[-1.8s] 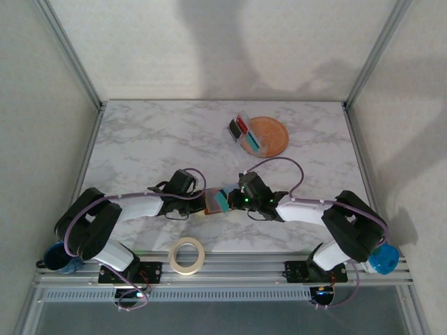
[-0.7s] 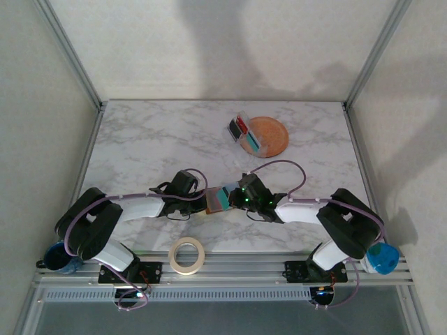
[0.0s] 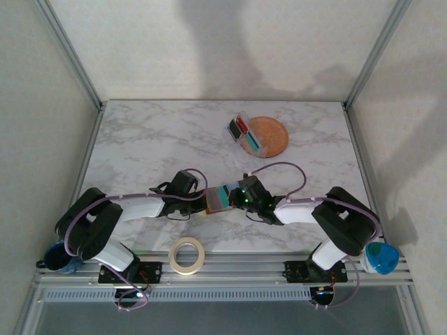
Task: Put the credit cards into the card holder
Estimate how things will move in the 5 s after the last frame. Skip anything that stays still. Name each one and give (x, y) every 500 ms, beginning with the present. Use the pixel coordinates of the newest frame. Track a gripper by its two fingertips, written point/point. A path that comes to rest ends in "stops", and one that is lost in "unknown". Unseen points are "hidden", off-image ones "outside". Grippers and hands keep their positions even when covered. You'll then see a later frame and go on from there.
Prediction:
robot's right gripper: (231, 196)/(231, 196) (230, 196)/(230, 196) (230, 195)/(230, 195) (228, 198)/(230, 198) (230, 202)/(234, 203) (230, 197)/(237, 198) (231, 196)/(240, 197) (229, 202)/(235, 202) (224, 203)/(227, 204) stops

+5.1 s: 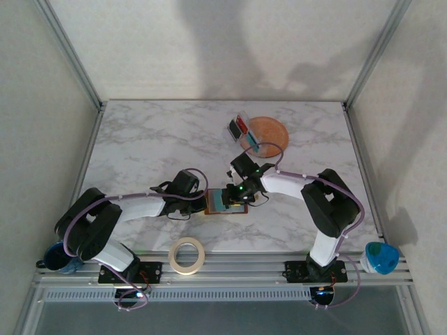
robot's left gripper: (205, 205)/(205, 205) (205, 205)/(205, 205) (205, 205)/(205, 205) (205, 205)/(205, 205) (205, 205)/(205, 205) (205, 205)/(205, 205) (205, 205)/(205, 205) (205, 205)/(205, 205) (205, 205)/(205, 205) (204, 205)/(204, 205) (202, 192)/(207, 191)
robot's right gripper: (225, 204)/(231, 204) (227, 204)/(230, 204) (221, 207)/(225, 207) (224, 201)/(231, 201) (223, 202)/(229, 203) (223, 202)/(229, 202) (223, 203)/(228, 203) (219, 205)/(224, 205) (220, 203)/(227, 203) (224, 204)/(231, 205) (229, 193)/(243, 195)

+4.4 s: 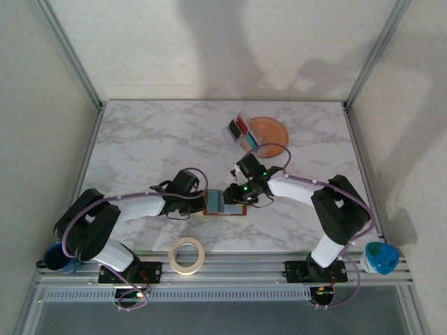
clear plastic card stand: (245, 135) (245, 135) (245, 135) (245, 135) (245, 135) (231, 141) (220, 147) (219, 150) stops
red card: (241, 125) (241, 125) (241, 125) (241, 125) (241, 125) (230, 129) (221, 133) (219, 136) stops
black card: (234, 130) (234, 130) (234, 130) (234, 130) (234, 130) (221, 133) (211, 136) (211, 139) stops
teal card with black stripe: (252, 142) (252, 142) (252, 142) (252, 142) (252, 142) (237, 147) (226, 152) (224, 155) stops
robot's left gripper: (204, 205)/(204, 205) (202, 199)/(205, 198) (203, 170)/(209, 168) (200, 169)/(207, 167) (197, 171)/(204, 168) (194, 171)/(200, 168) (192, 172)/(199, 169) (195, 168)/(204, 165) (206, 135)/(220, 131) (216, 136)/(229, 131) (221, 134)/(230, 132)
robot's right gripper: (225, 202)/(233, 203) (227, 200)/(241, 202) (257, 145)/(269, 150) (264, 139)/(272, 143) (260, 139)/(264, 141) (250, 147)/(251, 148) (234, 159)/(234, 159) (228, 160)/(235, 161) (254, 154)/(263, 157) (257, 159)/(266, 163) (256, 160)/(266, 163)

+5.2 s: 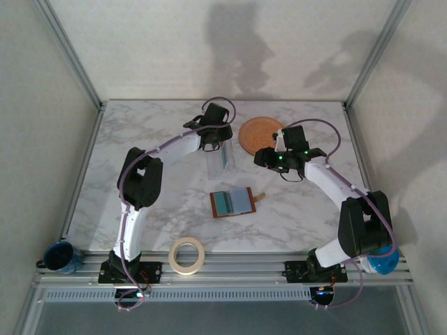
robot's left gripper: (222, 134)/(228, 132) (224, 134)/(228, 133) (225, 134)/(227, 133) (224, 134)/(227, 133) (226, 134)/(229, 133) (223, 135)/(235, 132) stops

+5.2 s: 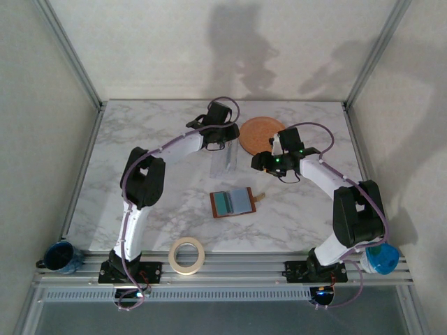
clear plastic card stand: (225, 151) (225, 151) (225, 151) (225, 151) (227, 151) (228, 151) (230, 151) (234, 151) (234, 152) stops
black card: (222, 140) (222, 140) (222, 140) (222, 140) (224, 139) (226, 139) (228, 139) (232, 140) stops
teal card with black stripe: (229, 157) (229, 157) (229, 157) (229, 157) (230, 157) (231, 157) (234, 157) (238, 157) stops
round orange plate: (263, 137) (263, 137) (263, 137) (264, 137) (265, 136) (267, 136) (269, 136) (272, 136) stops
robot's right gripper: (253, 166)/(264, 170) (253, 166)/(264, 170) (253, 166)/(264, 170) (253, 166)/(264, 170) (253, 166)/(264, 170) (253, 166)/(264, 170) (253, 166)/(264, 170) (253, 166)/(264, 170) (244, 140)/(258, 146) (238, 139)/(252, 143) (236, 138)/(249, 142)

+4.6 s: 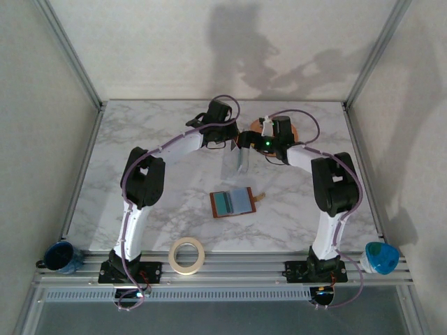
red card: (237, 139) (236, 137) (237, 137) (237, 136) (238, 136) (238, 137) (237, 139) (230, 141) (222, 156) (218, 190) (218, 196)
robot's left gripper: (236, 132)/(236, 132) (235, 131)/(235, 131) (235, 132)/(235, 132) (235, 132)/(235, 132) (236, 133)/(236, 133) (236, 134)/(236, 134) (237, 133)/(237, 133) (234, 129)/(234, 129) (219, 155)/(219, 155) (214, 191)/(214, 191) (216, 190)/(216, 190)
robot's right gripper: (238, 139)/(251, 143) (235, 140)/(248, 143) (234, 141)/(247, 144) (235, 141)/(248, 145) (238, 141)/(251, 146) (238, 143)/(251, 148) (246, 141)/(261, 147) (252, 134)/(271, 141) (252, 163)/(269, 167) (251, 202)/(265, 205) (247, 204)/(257, 206)

